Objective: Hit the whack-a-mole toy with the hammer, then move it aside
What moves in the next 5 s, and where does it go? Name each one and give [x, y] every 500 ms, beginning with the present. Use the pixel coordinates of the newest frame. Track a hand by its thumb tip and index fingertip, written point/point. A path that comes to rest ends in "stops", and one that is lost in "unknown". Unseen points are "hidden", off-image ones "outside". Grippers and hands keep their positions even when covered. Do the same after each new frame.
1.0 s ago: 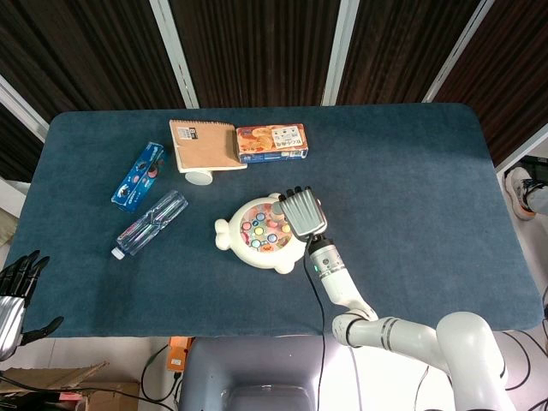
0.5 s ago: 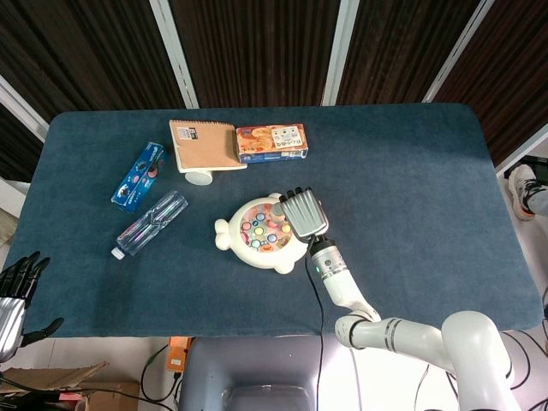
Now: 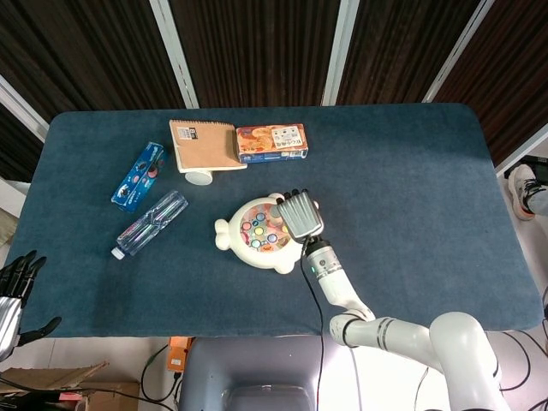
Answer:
toy hammer: [292, 211] [293, 210] [304, 209] [307, 215] [312, 214] [351, 216] [386, 227] [387, 233] [387, 234] stops
right robot hand: [284, 214]/[281, 204] [286, 213]/[282, 203] [297, 211]/[294, 202] [299, 217]/[296, 207] [305, 215]/[301, 206] [346, 219]/[343, 208] [382, 230]/[380, 218] [382, 236]/[380, 224] [383, 238]/[381, 225] [385, 238]/[381, 224] [389, 239]/[382, 218]

